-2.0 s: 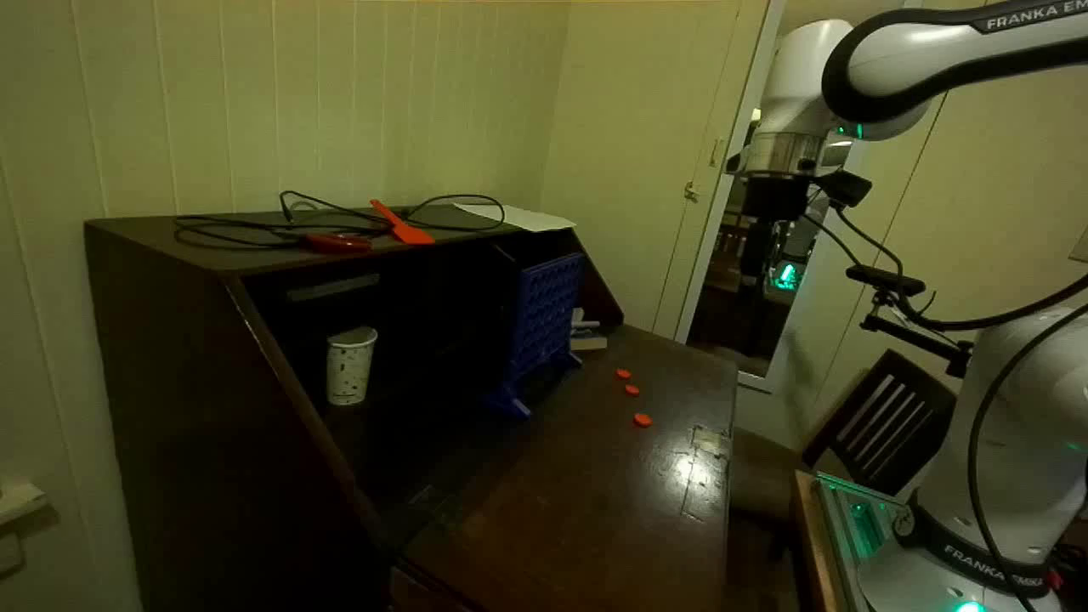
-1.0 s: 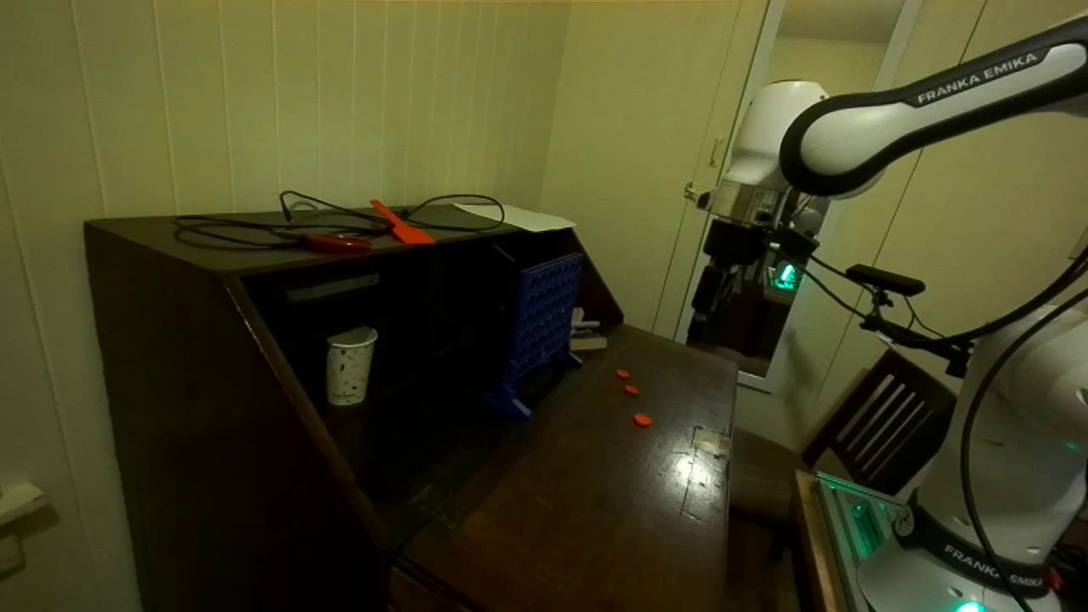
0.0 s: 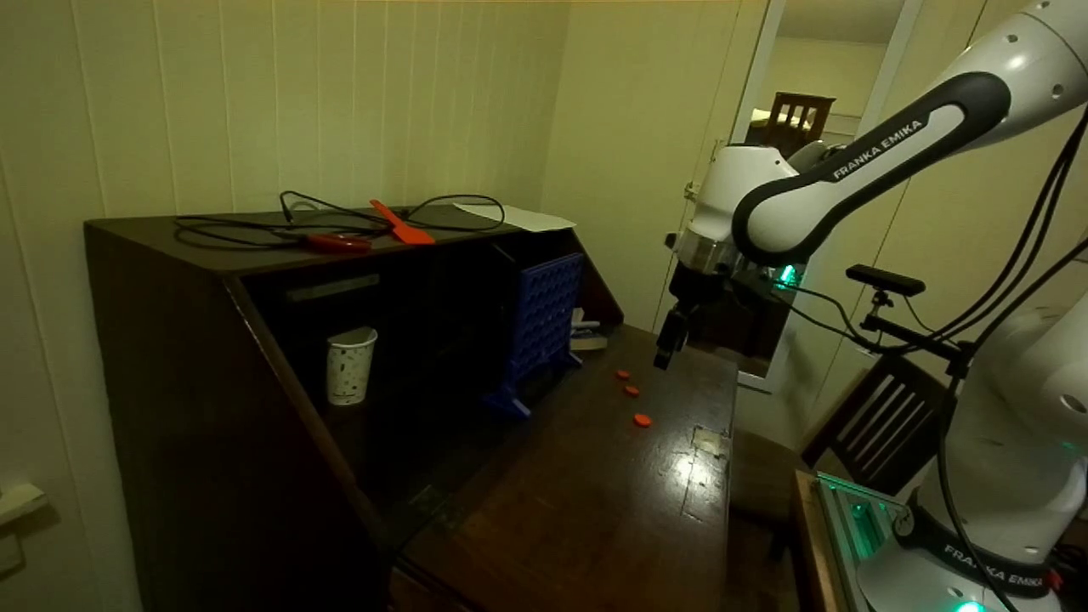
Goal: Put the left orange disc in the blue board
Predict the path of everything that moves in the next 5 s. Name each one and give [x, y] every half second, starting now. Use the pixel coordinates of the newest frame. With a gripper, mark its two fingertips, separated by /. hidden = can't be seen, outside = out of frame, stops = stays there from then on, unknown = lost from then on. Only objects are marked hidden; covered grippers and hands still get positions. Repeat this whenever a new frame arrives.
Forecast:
gripper: [674, 347]/[659, 365] [650, 368]/[637, 390] [643, 393]/[631, 416] [645, 402]/[632, 426] [638, 405]/[627, 427] [634, 409]/[626, 426] [635, 409]/[628, 428] [641, 409]/[635, 425] [647, 411]/[643, 424] stops

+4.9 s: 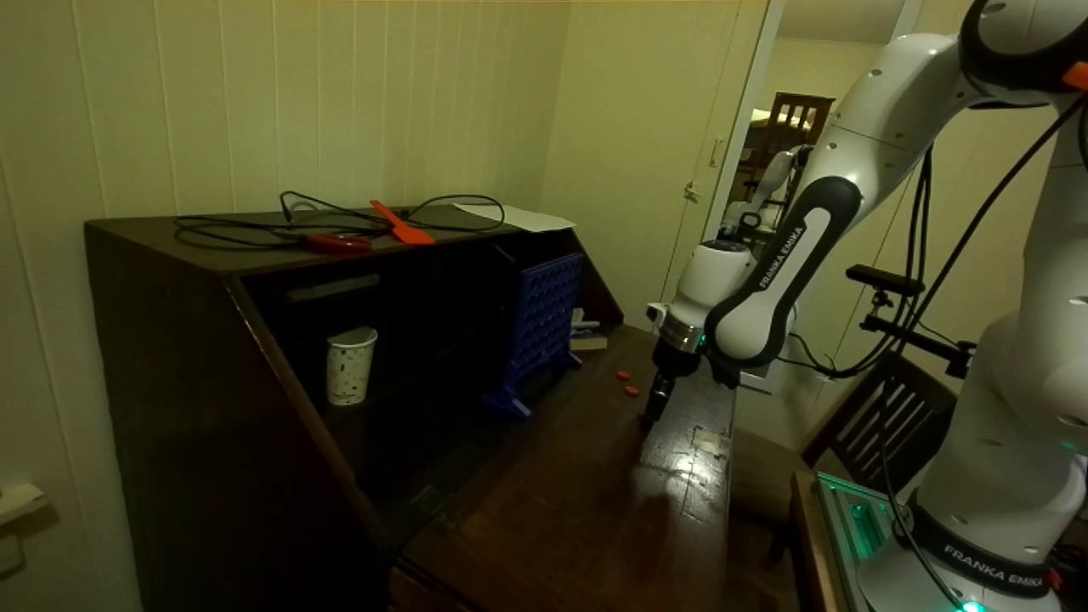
orange disc: [643, 420] [642, 420] [641, 418] [637, 413] [630, 400] [614, 349] [603, 294] [601, 278] [595, 266] [586, 260] [576, 256]
gripper: [651, 405]/[645, 423] [650, 403]/[644, 423] [644, 405]/[640, 419] [640, 405]/[637, 415] [631, 388]/[627, 397] [610, 337]/[604, 344] [600, 279]/[593, 286] [603, 259]/[596, 265] [598, 256]/[591, 261] [587, 253]/[580, 258] [576, 248]/[569, 253]

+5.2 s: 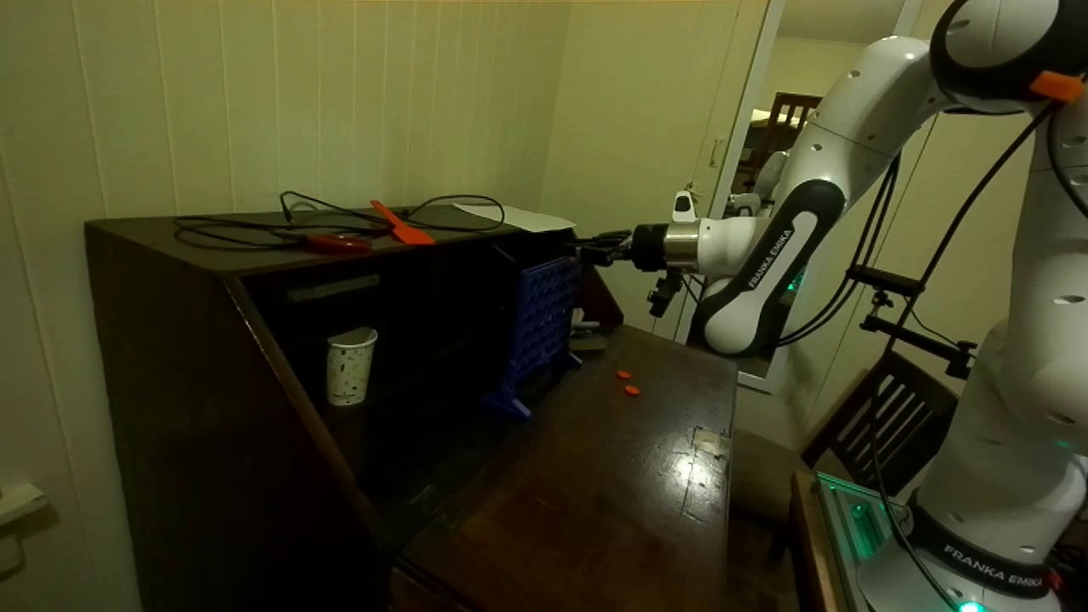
gripper: [571, 245]/[564, 250] [566, 240]/[559, 245] [562, 242]/[555, 247] [559, 244]/[552, 249] [558, 246]/[552, 251] [556, 247]/[549, 253] [553, 250]/[546, 256] [554, 249]/[545, 256] [563, 245]/[546, 259] [566, 225]/[548, 238] [583, 213]/[564, 225]

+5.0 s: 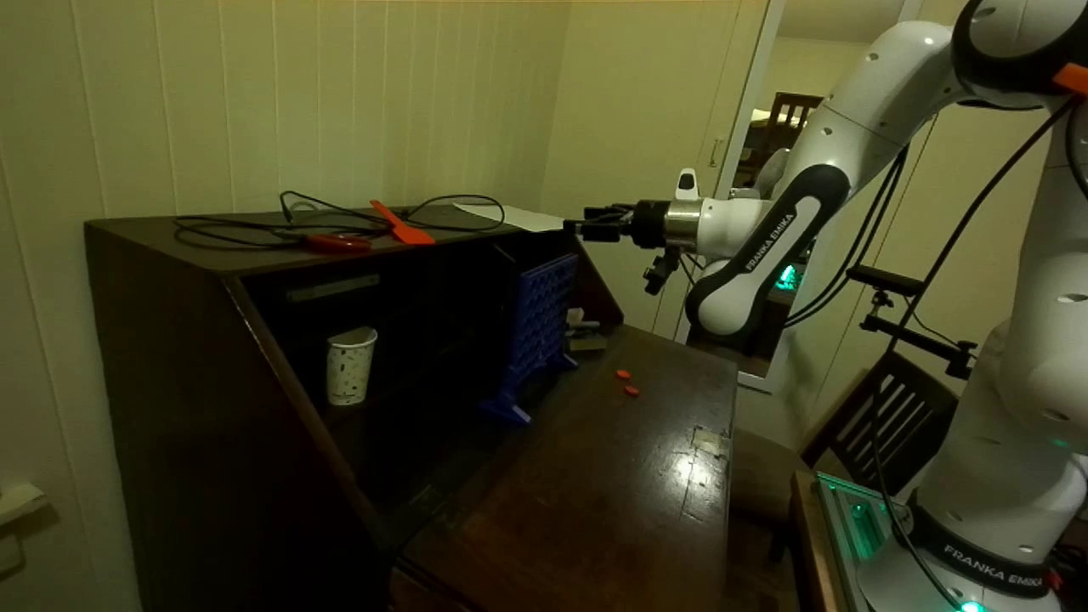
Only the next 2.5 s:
gripper: [583, 213]/[564, 225] [602, 245]/[588, 260] [623, 279]/[614, 298] [652, 330]/[648, 353] [681, 346]/[679, 369] [696, 336]/[697, 359]

